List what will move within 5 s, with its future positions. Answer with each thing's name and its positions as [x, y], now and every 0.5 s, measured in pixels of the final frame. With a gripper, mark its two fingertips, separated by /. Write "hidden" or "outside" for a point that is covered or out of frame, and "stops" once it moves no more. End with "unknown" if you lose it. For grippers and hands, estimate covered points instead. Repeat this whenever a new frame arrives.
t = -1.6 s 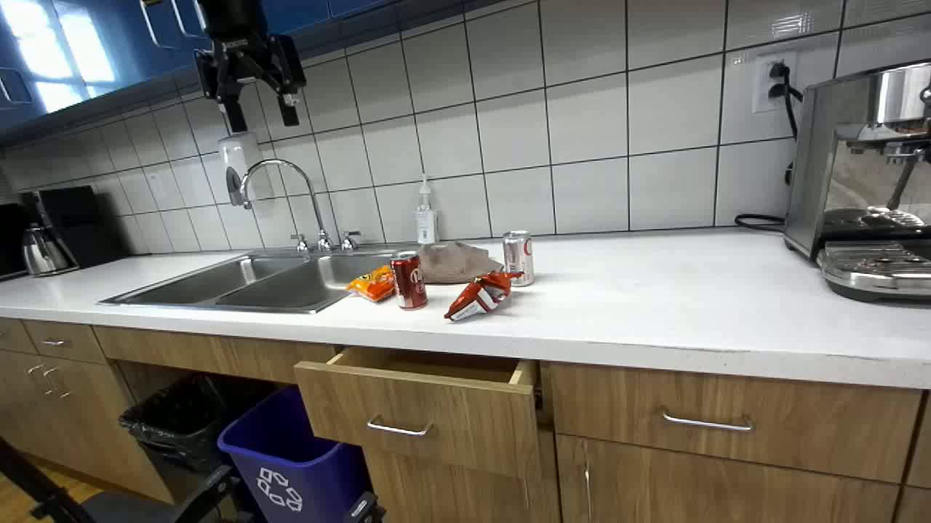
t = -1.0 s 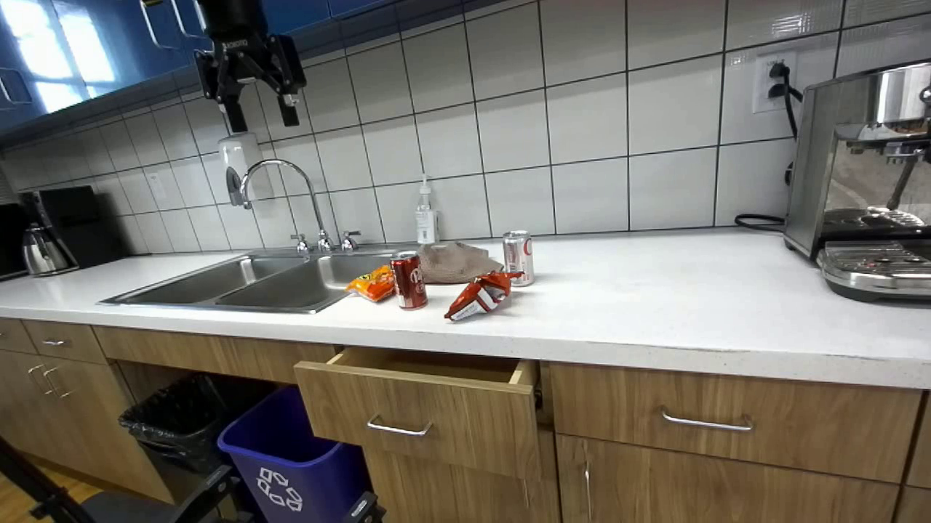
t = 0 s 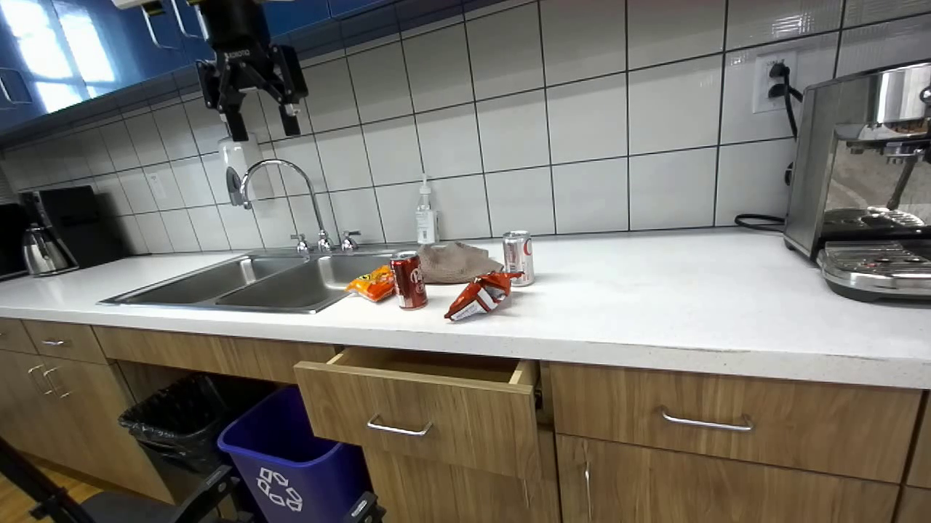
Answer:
gripper: [296, 135]/[246, 141] [320, 178]/[271, 184] [353, 219]/[305, 225] [381, 253]/[333, 259] [381, 254]/[333, 260] [381, 261]/[333, 266] [389, 293]/[342, 296] [400, 318]/[352, 321] [409, 334]/[360, 338] [414, 349]/[364, 353] [420, 357]/[372, 360]

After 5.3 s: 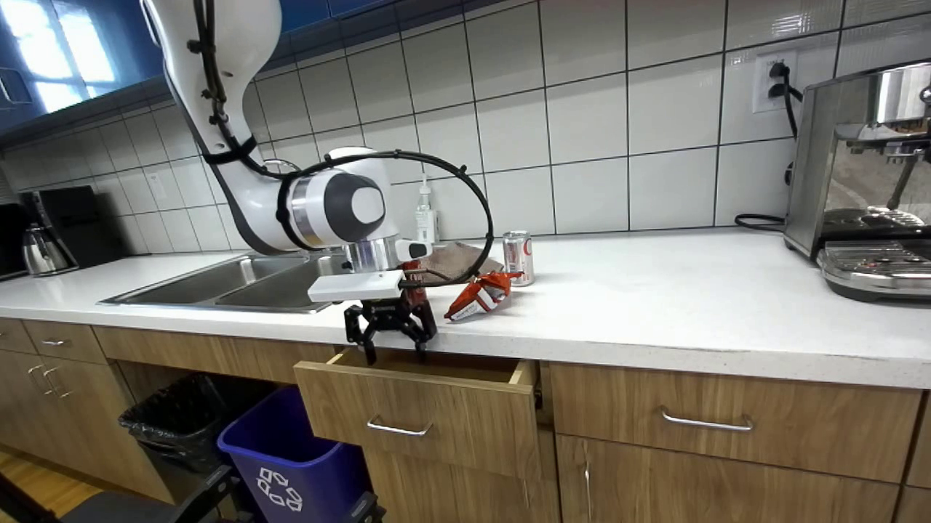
gripper: [421, 361]/[374, 364] [420, 366]/[374, 365] [417, 374]/[373, 371] [410, 377]/[366, 373] [398, 391]/[354, 385] [395, 388]/[350, 382] [403, 372]/[359, 366] [411, 378]/[367, 373] [414, 385]/[371, 381] stops

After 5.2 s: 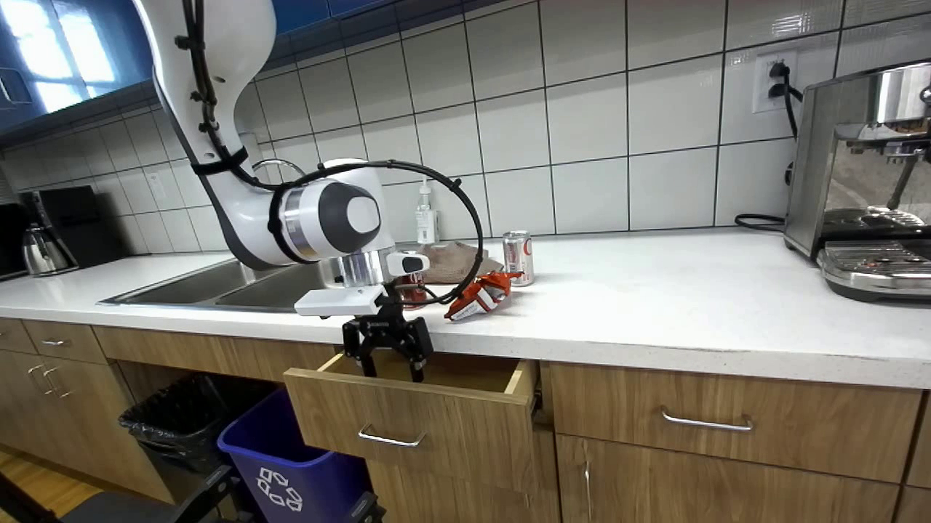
wooden drawer with metal handle: [415, 413] [415, 413] [410, 418] [406, 424] [402, 429] stops
gripper: [418, 382]/[372, 381] [416, 384]/[371, 383] [413, 388]/[368, 386] [405, 398]/[359, 395] [396, 408]/[348, 405] [391, 390]/[344, 386] [396, 351]/[351, 346] [426, 310]/[384, 302] [457, 286]/[416, 276] [482, 268]/[441, 260] [506, 263]/[462, 258]

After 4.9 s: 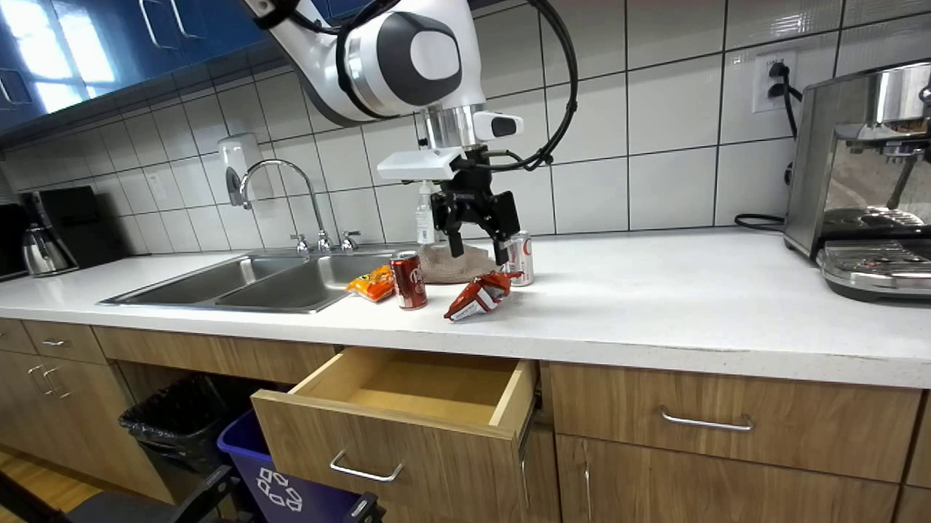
gripper: [503, 263]/[460, 257] [518, 264]/[472, 262] [520, 264]/[474, 262] [518, 267]/[472, 265] [520, 273]/[474, 271] [522, 272]/[478, 270] [522, 270]/[479, 270] [525, 279]/[483, 278] [526, 287]/[485, 286] [528, 288]/[486, 288] [527, 295]/[483, 296]

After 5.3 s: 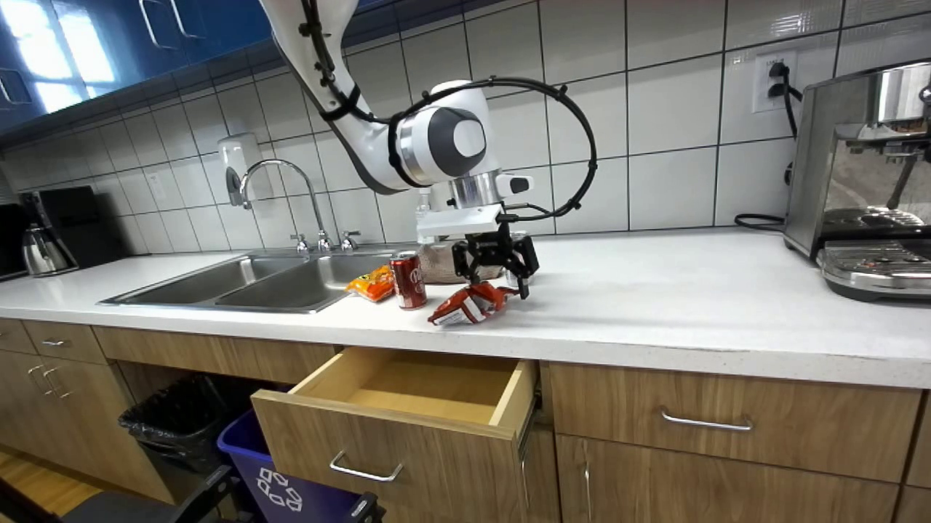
red Doritos chip bag: [471, 304] [461, 310] [455, 314] [455, 315] [455, 315] [455, 315] [455, 315] [455, 319] [457, 331] [470, 392] [470, 402]
gripper: [525, 297]/[481, 298] [521, 301]/[476, 302] [523, 305]/[476, 306] [528, 302]/[479, 304] [518, 305]/[468, 307] [500, 295]/[453, 298] [488, 301]/[442, 304] [485, 305]/[439, 308] [484, 312]/[435, 315] [476, 317]/[426, 320] [472, 316]/[422, 319]

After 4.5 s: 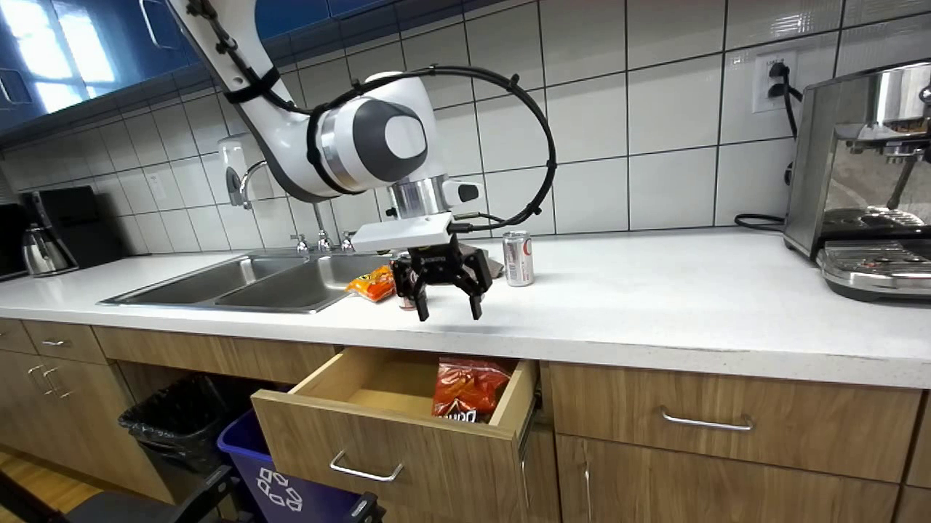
gripper: [477, 317]/[426, 320] [472, 317]/[422, 320] [469, 300]/[419, 303] [445, 258]/[398, 264] [414, 237]/[368, 244] [396, 236]/[352, 244] [396, 239]/[352, 247] [396, 239]/[352, 247] [398, 238]/[355, 247] [394, 235]/[353, 244] [393, 247]/[353, 254]

